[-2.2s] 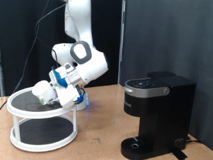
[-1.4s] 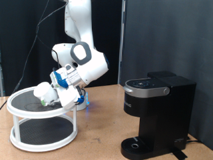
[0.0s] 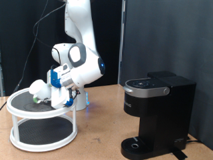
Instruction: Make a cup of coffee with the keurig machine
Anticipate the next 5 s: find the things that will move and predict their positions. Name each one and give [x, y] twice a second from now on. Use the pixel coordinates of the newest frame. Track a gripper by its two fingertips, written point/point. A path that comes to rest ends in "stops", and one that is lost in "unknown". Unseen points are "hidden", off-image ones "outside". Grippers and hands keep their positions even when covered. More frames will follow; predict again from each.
white mug with green-taped handle: [41, 91] [39, 92] [39, 93] [44, 91] [52, 89] [55, 89] [52, 92] [51, 93] stops
white two-tier round rack: [42, 118] [42, 118] [42, 118] [48, 118] [54, 117] [58, 117] stops
gripper: [46, 89]/[46, 99] [45, 90]/[44, 101] [45, 91]/[44, 102] [53, 89]/[51, 101] [62, 85]/[62, 97] [61, 81]/[62, 92] [62, 77]/[63, 86] [56, 77]/[58, 85] [52, 68]/[55, 72] [52, 67]/[55, 71] [47, 66]/[47, 68]

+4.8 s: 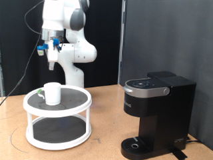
white mug with green-taped handle: [52, 94] [52, 94] [52, 94] [52, 94] [52, 94] [52, 94] [52, 94] [52, 94] [52, 93] [56, 91] [67, 83]
gripper: [50, 66]/[51, 69] [46, 66]/[46, 68] [39, 65]/[40, 66] [34, 70]/[34, 72] [35, 79]/[35, 82] [38, 89]/[41, 94] [40, 91]/[43, 96] [41, 93]/[42, 94] [41, 94]/[41, 94] [45, 91]/[45, 91] [57, 81]/[57, 82]

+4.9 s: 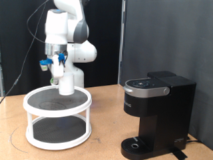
white mug with green-taped handle: [65, 84] [73, 82] [87, 80] [94, 80] [98, 82] [103, 89] [107, 98] [110, 105] [112, 113] [115, 114] [117, 115]
gripper: [55, 83]/[55, 83] [60, 81]/[61, 81] [77, 78]/[77, 78] [84, 78]/[84, 78] [88, 80]/[88, 80] [93, 86]/[93, 86] [98, 94]/[98, 94] [100, 103]/[100, 103] [102, 109]/[102, 109] [106, 110]/[106, 110] [107, 111]/[107, 111]

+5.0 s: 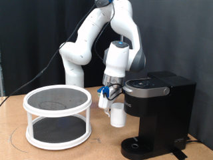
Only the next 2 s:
white mug with green-taped handle: [117, 115] [118, 118] [119, 121] [119, 131] [104, 137]
gripper: [107, 111]/[107, 111] [108, 113]/[108, 113] [109, 116]/[109, 116] [110, 117]/[109, 117] [112, 116]/[108, 120]

